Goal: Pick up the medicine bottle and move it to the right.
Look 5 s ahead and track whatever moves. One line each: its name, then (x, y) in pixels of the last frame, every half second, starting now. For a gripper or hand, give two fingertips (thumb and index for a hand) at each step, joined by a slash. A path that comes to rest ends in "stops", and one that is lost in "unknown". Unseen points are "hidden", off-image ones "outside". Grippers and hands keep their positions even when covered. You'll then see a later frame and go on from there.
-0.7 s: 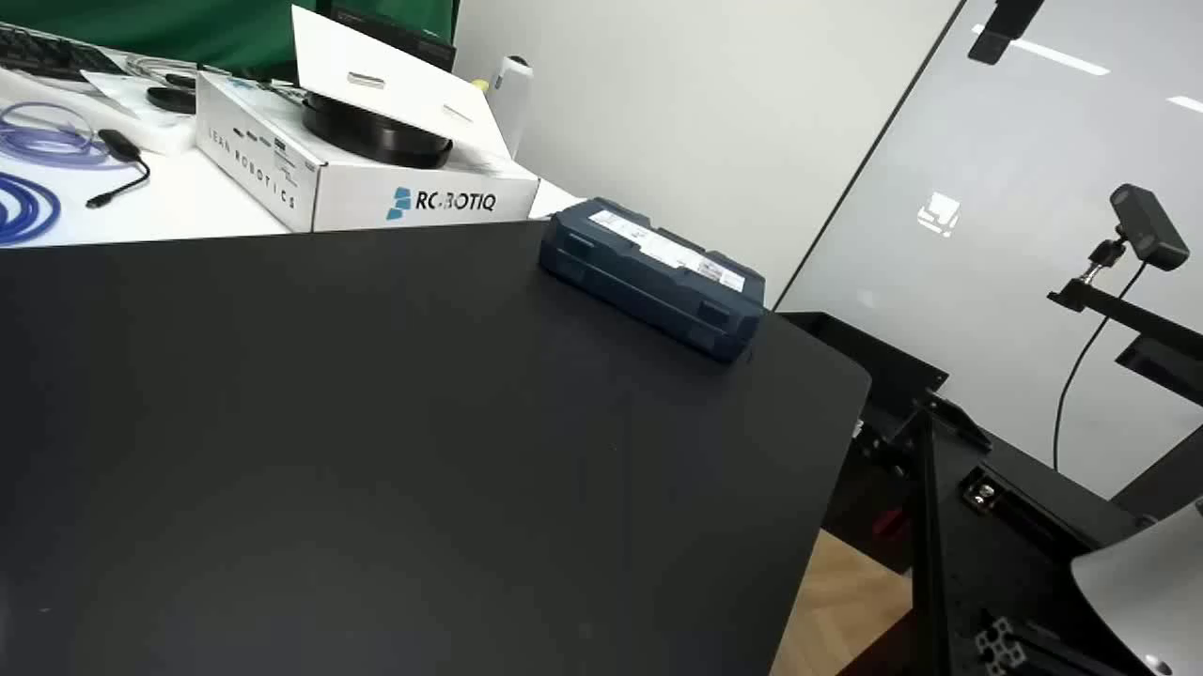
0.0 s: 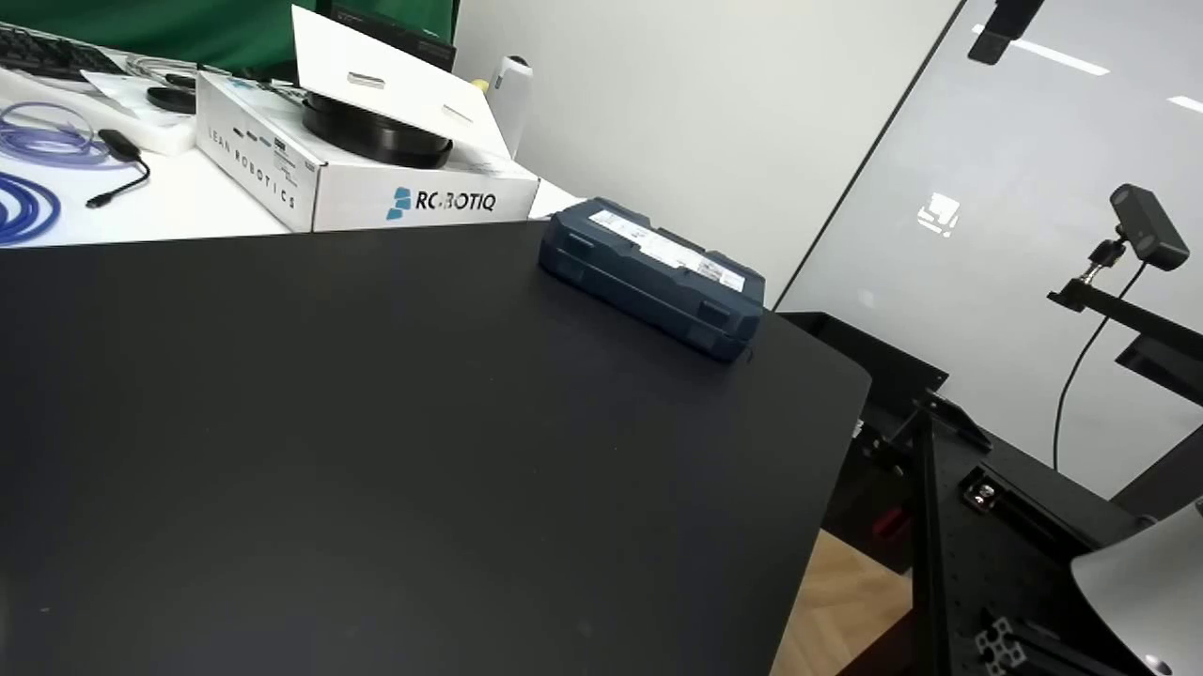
gripper: (978, 59)/(996, 36) (976, 59)/(994, 36) (863, 21)/outside outside outside outside outside (289, 45)/(121, 71) (4, 112)/outside outside outside

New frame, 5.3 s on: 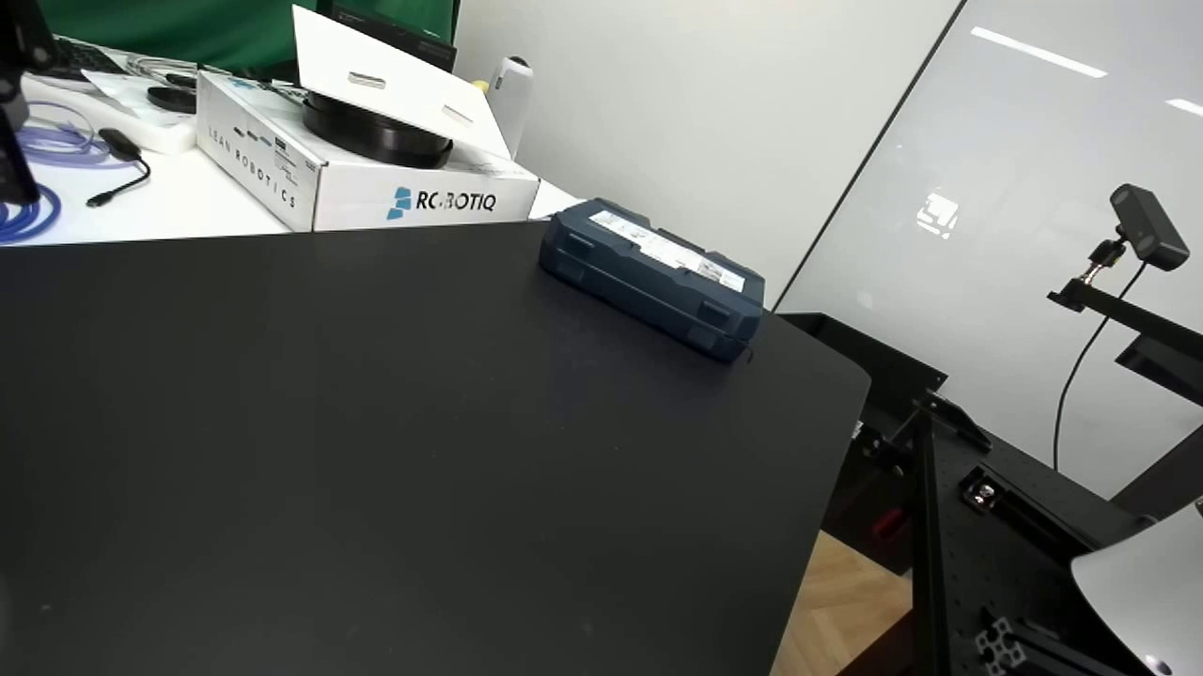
dark green medicine bottle: hidden hidden hidden hidden hidden hidden hidden hidden (471, 243) (574, 322) (621, 353)
human hand: outside outside outside outside outside outside outside outside (1187, 462)/(1156, 444) (1175, 483)/(1134, 459) outside
gripper: outside outside outside outside outside outside (39, 103)/outside (346, 118)/(297, 138) (501, 185)/(473, 204) (602, 287)/(587, 309) (658, 312)/(649, 336)

